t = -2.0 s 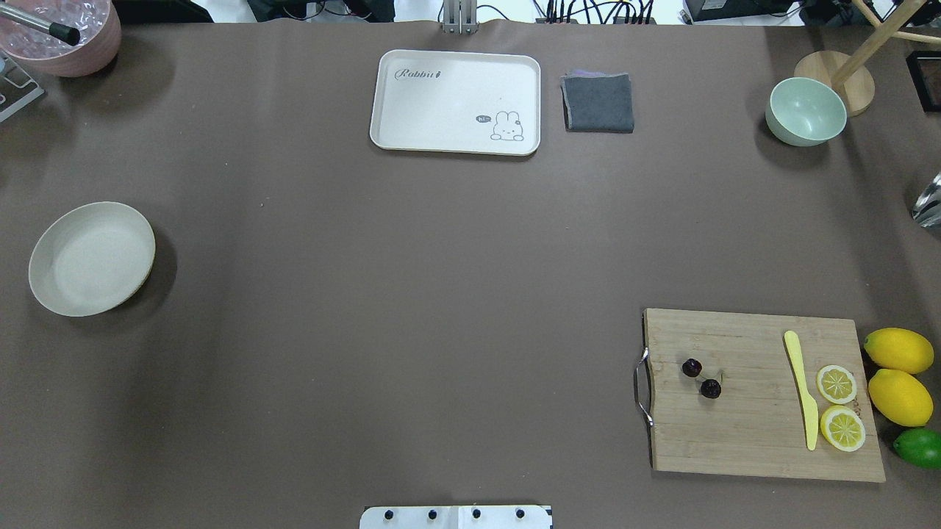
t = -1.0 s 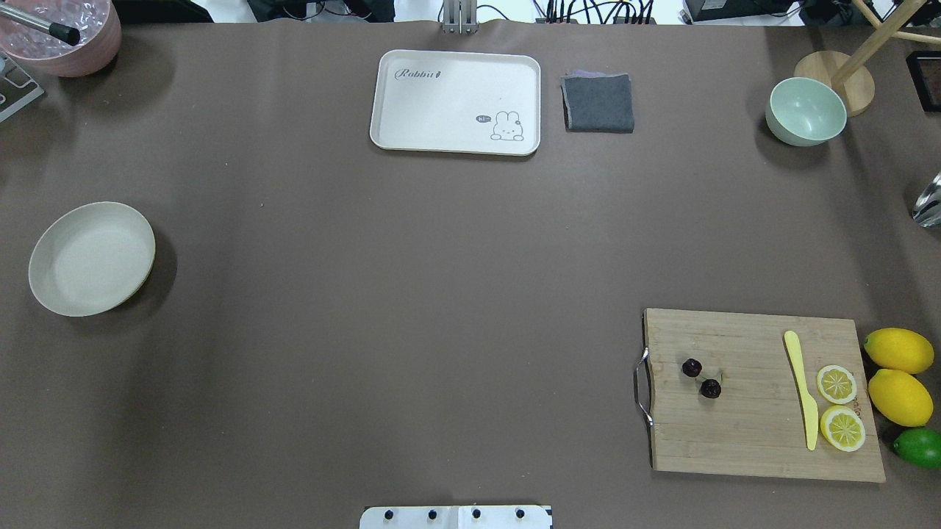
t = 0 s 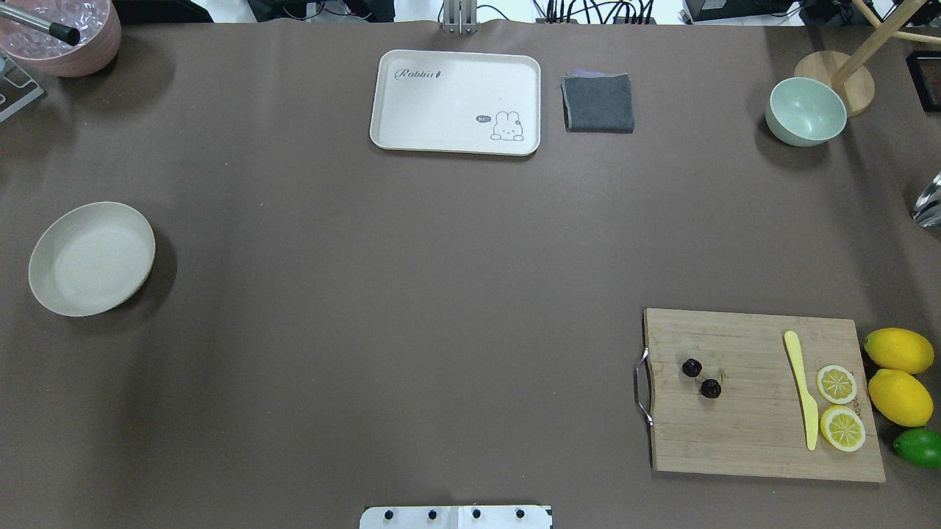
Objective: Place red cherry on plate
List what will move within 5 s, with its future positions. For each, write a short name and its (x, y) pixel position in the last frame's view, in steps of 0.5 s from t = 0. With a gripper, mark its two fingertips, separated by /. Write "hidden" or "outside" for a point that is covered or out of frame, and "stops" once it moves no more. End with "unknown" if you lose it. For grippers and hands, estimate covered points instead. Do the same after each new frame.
round cream plate: (91, 259) (91, 259) (91, 259) (91, 259) (91, 259) (91, 259) (91, 259) (94, 259) (99, 261) (101, 271) (119, 258)
robot's left gripper: outside outside outside outside outside outside (14, 236)/(53, 244) (36, 260)/(72, 269) (45, 266)/(62, 270) (45, 260)/(46, 260) (55, 248)/(57, 248)

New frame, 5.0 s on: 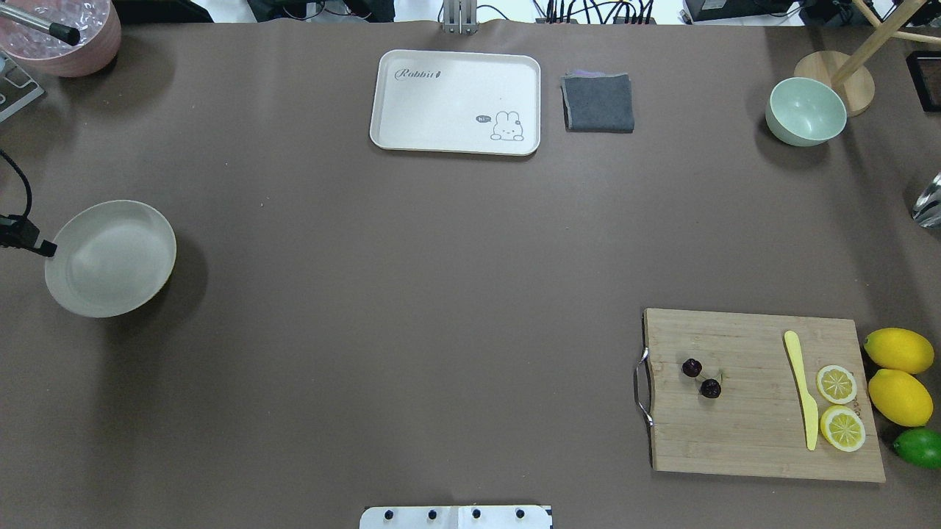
round cream plate: (110, 259) (216, 253) (322, 247) (427, 242) (444, 254) stops
robot's left gripper: (53, 251)/(54, 251) (101, 201)/(102, 200) (245, 199)/(246, 198) (370, 252)/(372, 251) (386, 271)/(392, 268) (352, 258)/(388, 245) (274, 192)/(321, 183) (224, 149)/(272, 143) (212, 146)/(260, 145) (206, 151)/(254, 150) (201, 154)/(250, 154)
robot's right gripper: outside outside outside outside outside (883, 170)/(939, 175) (723, 234)/(780, 237) (676, 327)/(727, 312) (691, 373)/(733, 346) (684, 385)/(720, 360) (682, 376)/(691, 370)

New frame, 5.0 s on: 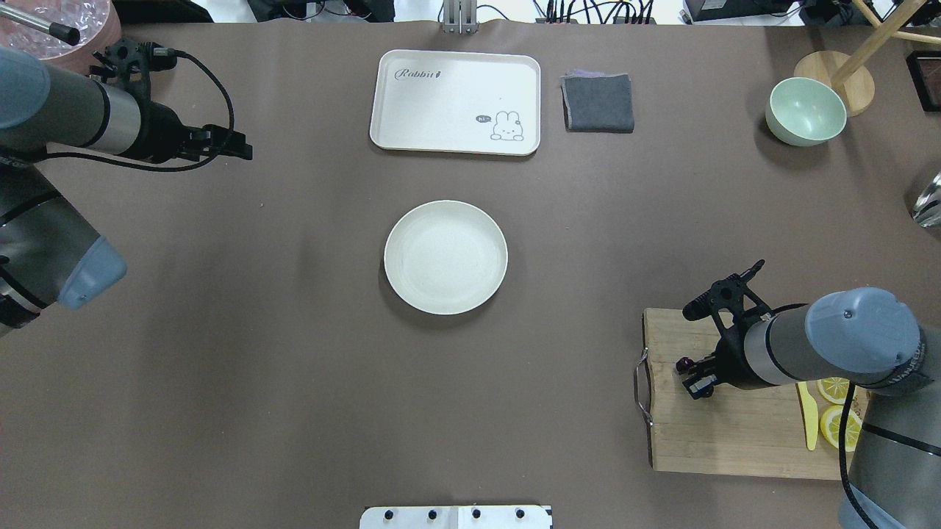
pair of dark red cherries: (697, 378) (680, 341) (608, 292) (509, 251) (462, 263) stops
robot's left gripper: (202, 154)/(250, 153) (171, 146)/(222, 150) (81, 130)/(136, 141) outside outside outside outside outside outside stops
robot's right gripper: (682, 377)/(691, 371) (674, 345)/(683, 339) (605, 288)/(615, 283) (503, 250)/(515, 247) (456, 259)/(466, 257) (426, 259)/(464, 254) (483, 210)/(540, 206) (691, 163)/(745, 156) (916, 158)/outside outside outside

